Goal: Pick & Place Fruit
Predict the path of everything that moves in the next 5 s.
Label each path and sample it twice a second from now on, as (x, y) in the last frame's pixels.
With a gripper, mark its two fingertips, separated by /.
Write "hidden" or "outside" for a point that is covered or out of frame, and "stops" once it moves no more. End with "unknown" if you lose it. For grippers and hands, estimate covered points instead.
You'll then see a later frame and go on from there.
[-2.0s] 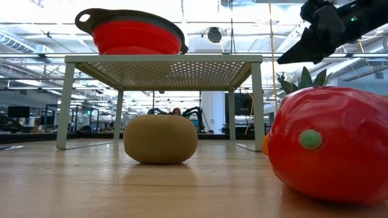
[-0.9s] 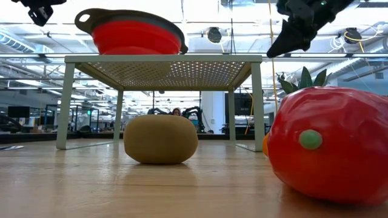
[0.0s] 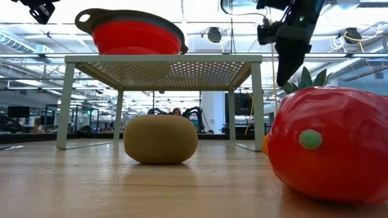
robot's left gripper: outside outside outside outside outside outside outside outside (76, 10)/(75, 9) stops
robot's right gripper: (279, 82)/(281, 85) (279, 98)/(282, 99) (278, 107)/(282, 107) (281, 118)/(287, 118) (283, 130)/(289, 129) (281, 131)/(287, 131) (282, 125)/(288, 126) (273, 92)/(279, 97) (264, 59)/(269, 67) (246, 11)/(249, 23) outside

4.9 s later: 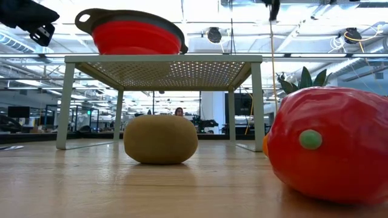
small dark red fruit: hidden hidden hidden hidden hidden (264, 19) (257, 21) (238, 4) hidden hidden hidden
robot's left gripper: (75, 11)/(74, 9) (75, 10)/(74, 9) (77, 11)/(76, 10) (82, 16)/(81, 15) stops
robot's right gripper: outside outside outside outside (250, 10)/(256, 5) (265, 26)/(271, 17) (255, 24)/(261, 20) outside/(241, 10) outside outside outside

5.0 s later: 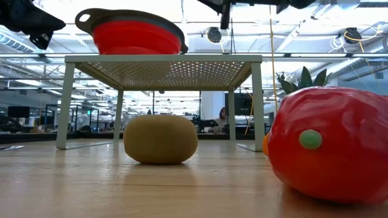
robot's left gripper: (81, 19)/(80, 18) (83, 13)/(82, 12) outside outside outside outside outside outside outside outside outside

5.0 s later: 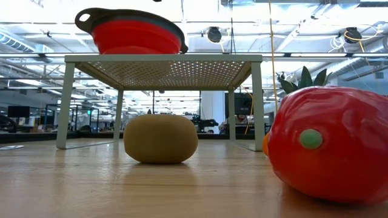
small dark red fruit: hidden hidden hidden (155, 2) (147, 12) hidden hidden hidden hidden hidden hidden
robot's left gripper: outside outside outside (165, 7)/outside (158, 18)/(163, 5) (148, 25)/(153, 15) (148, 34)/(152, 27) (149, 36)/(153, 29) (152, 48)/(158, 42) (148, 53)/(153, 49) (146, 53)/(150, 49)
robot's right gripper: outside outside outside outside/(203, 2) (213, 0)/(215, 3) (221, 2)/(221, 2) (227, 5)/(227, 5) (258, 9)/(258, 9) (269, 9)/(269, 9) stops

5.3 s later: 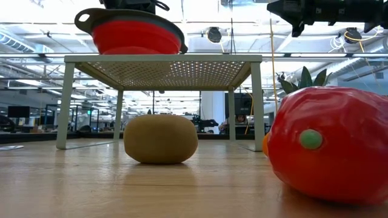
robot's left gripper: (145, 54)/(151, 48) (146, 27)/(153, 18) outside outside outside outside (173, 4)/(173, 3) (171, 45)/(172, 42) (176, 55)/(187, 41) (166, 67)/(183, 36) (167, 80)/(177, 64)

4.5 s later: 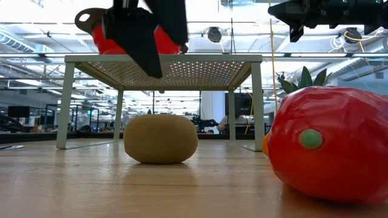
brown kiwi: (161, 139) (161, 139) (161, 139) (164, 140) (166, 140) (181, 112) hidden hidden hidden hidden hidden
robot's left gripper: (166, 67)/(183, 36) (167, 80)/(177, 64) (174, 99)/(183, 90) (169, 112)/(171, 108) (162, 127)/(166, 125) (173, 121)/(181, 113) outside outside outside outside outside

